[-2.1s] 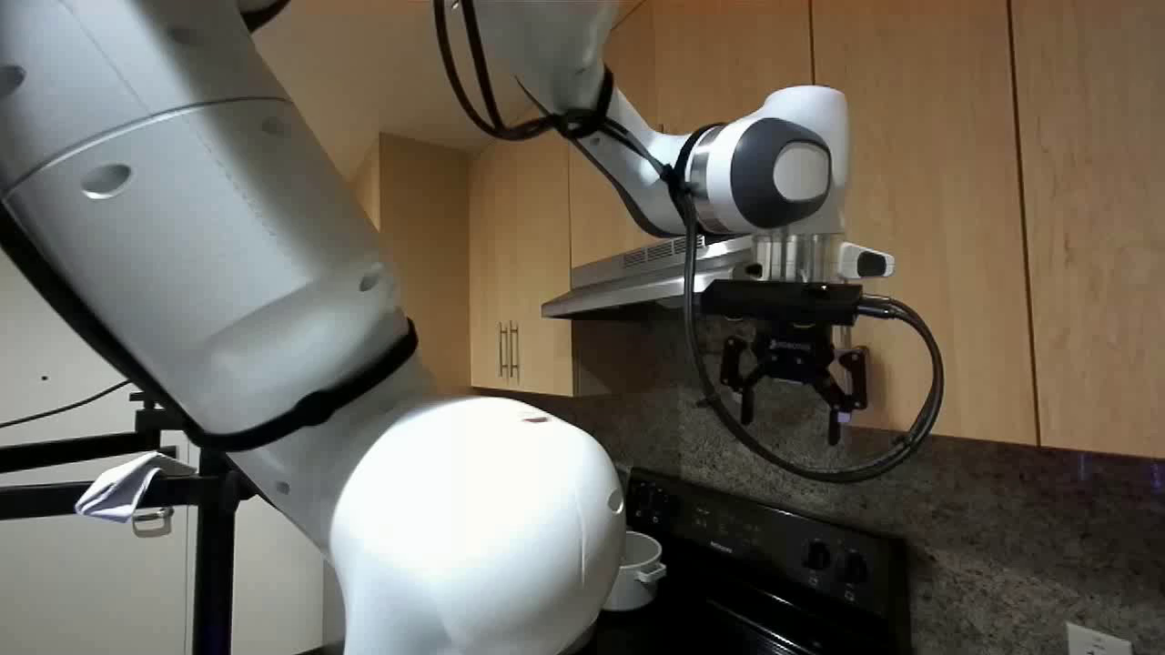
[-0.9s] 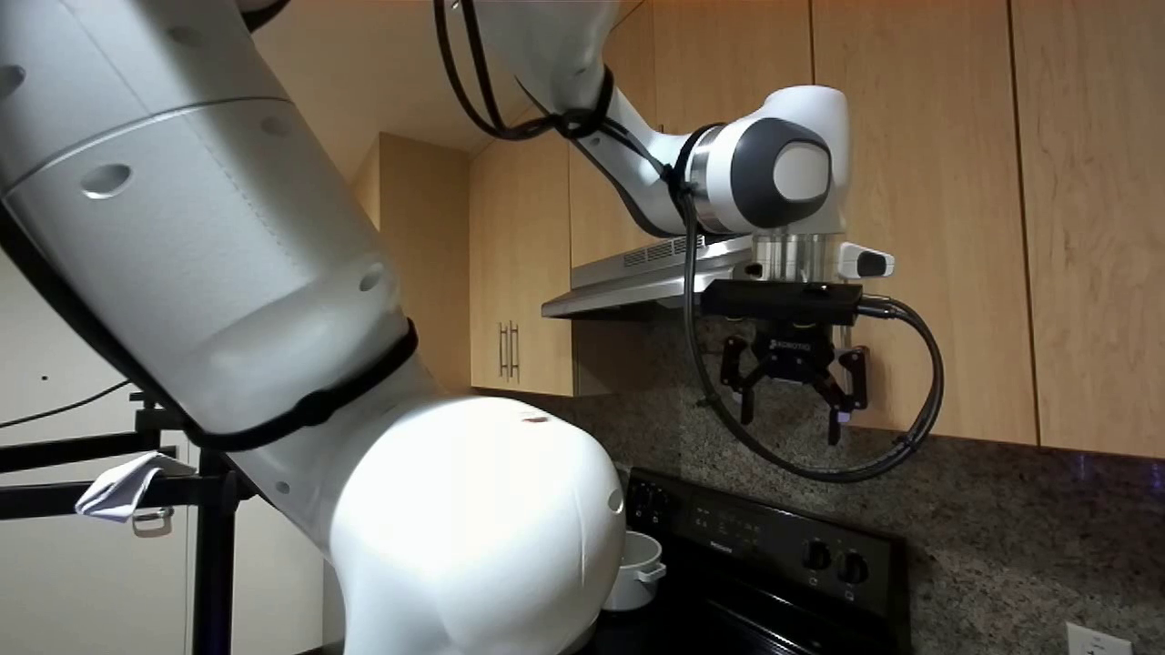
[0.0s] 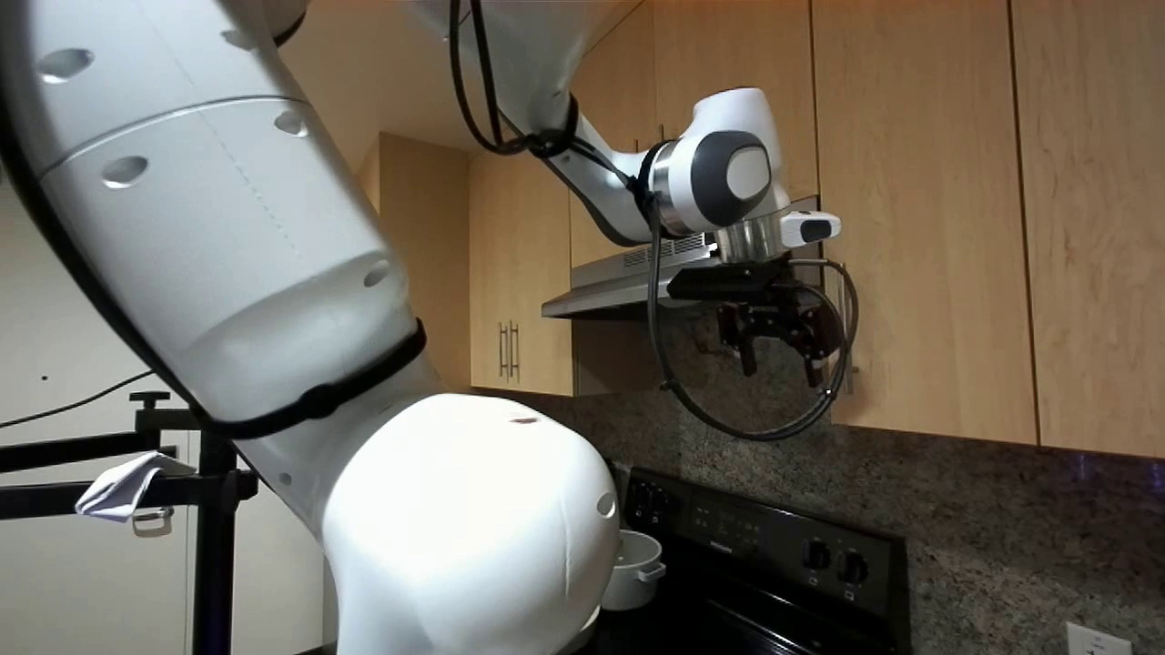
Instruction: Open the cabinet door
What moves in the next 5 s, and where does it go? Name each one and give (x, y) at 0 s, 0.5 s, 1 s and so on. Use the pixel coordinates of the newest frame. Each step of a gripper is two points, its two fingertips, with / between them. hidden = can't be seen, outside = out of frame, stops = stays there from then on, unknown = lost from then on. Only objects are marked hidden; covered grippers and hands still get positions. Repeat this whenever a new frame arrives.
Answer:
gripper: (814, 384)/(755, 375) (851, 355)/(803, 351) (855, 359)/(813, 357) (876, 353)/(840, 350) (876, 351)/(840, 348) (893, 346)/(858, 351) (901, 350)/(867, 356) (901, 350)/(867, 356) (900, 354)/(867, 357) (898, 360)/(865, 357) (893, 363)/(861, 356)

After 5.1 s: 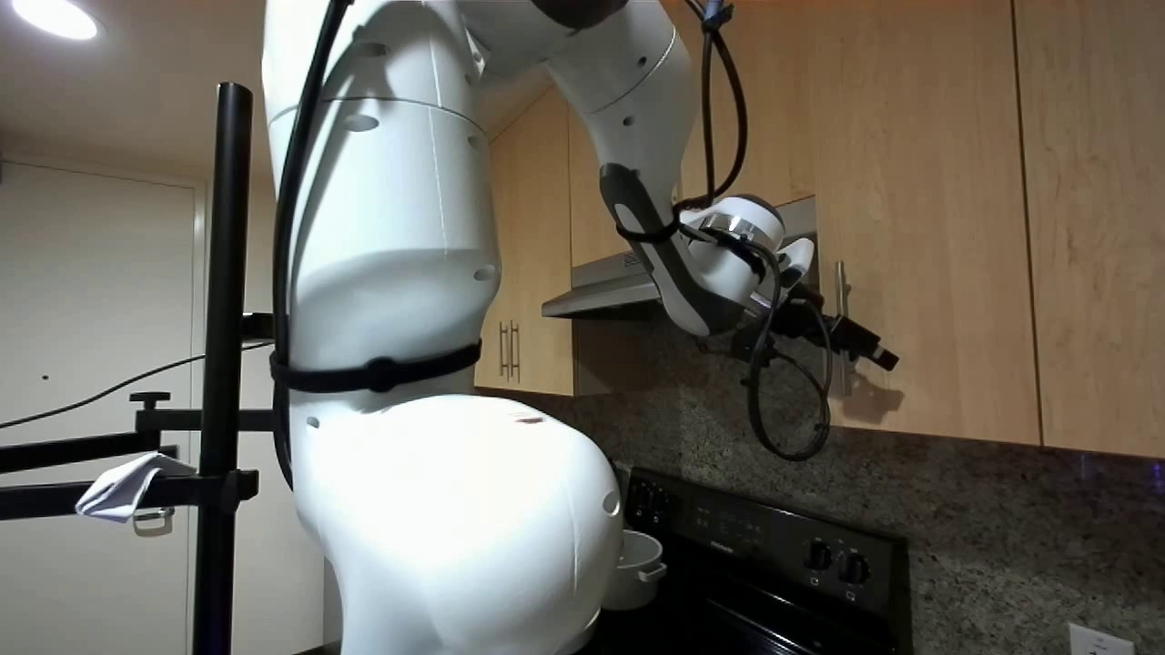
gripper: (893, 363)/(861, 356) (890, 364)/(856, 356) (885, 366)/(848, 354) (883, 368)/(842, 354) (885, 369)/(844, 354) (918, 364)/(861, 355) (957, 364)/(880, 355) (989, 362)/(899, 356) (1061, 368)/(931, 369) (970, 337)/(843, 347) (901, 290)/(792, 321)

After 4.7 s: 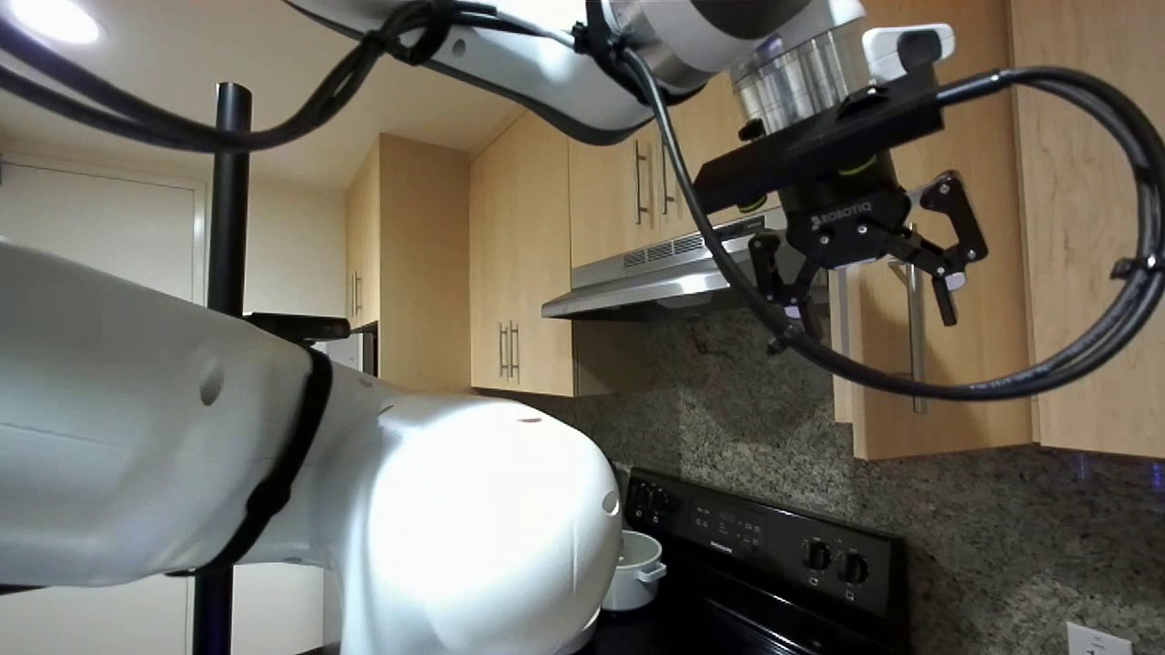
wooden cabinet door with metal handle: (936, 226) (936, 226) (936, 226) (937, 226) (938, 226) (942, 226) (956, 228) stops
gripper: (947, 321)/(825, 340) (872, 282)/(771, 315) (789, 267)/(711, 302) (785, 252)/(721, 281) (813, 253)/(754, 269) (856, 240)/(804, 252) (886, 219)/(837, 229) (916, 208)/(862, 218) (918, 275)/(849, 275) (842, 345)/(770, 345) (788, 405)/(713, 405)

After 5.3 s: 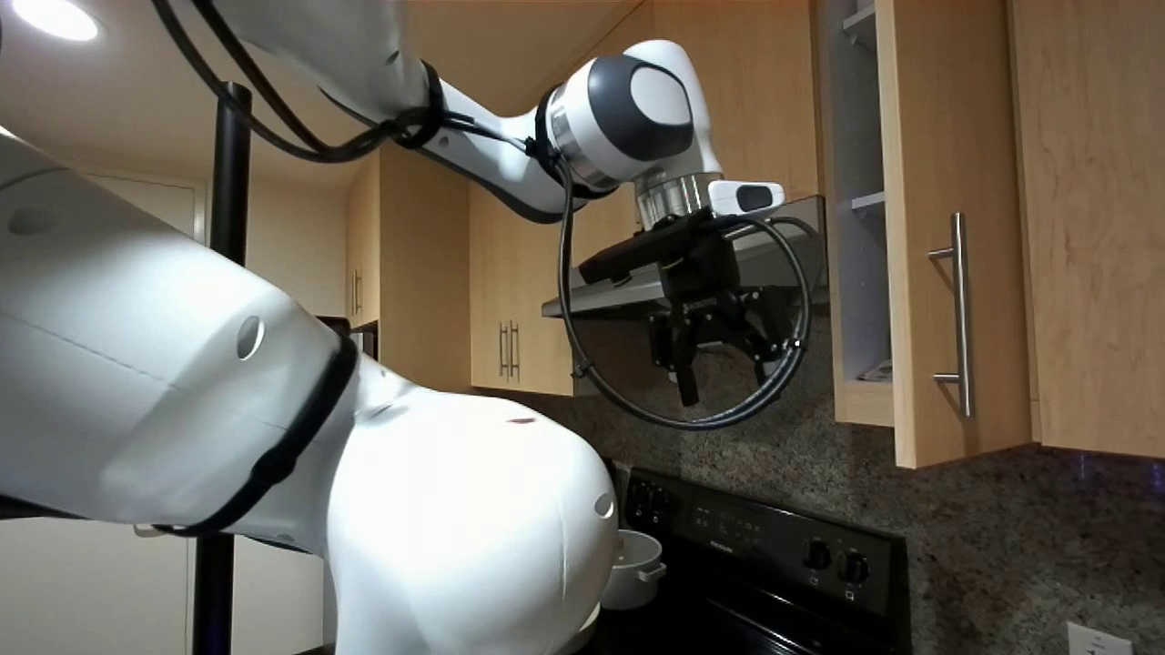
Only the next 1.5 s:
gripper: (771, 402)/(698, 405) (753, 388)/(680, 396) (744, 395)/(672, 402) (745, 393)/(672, 400)

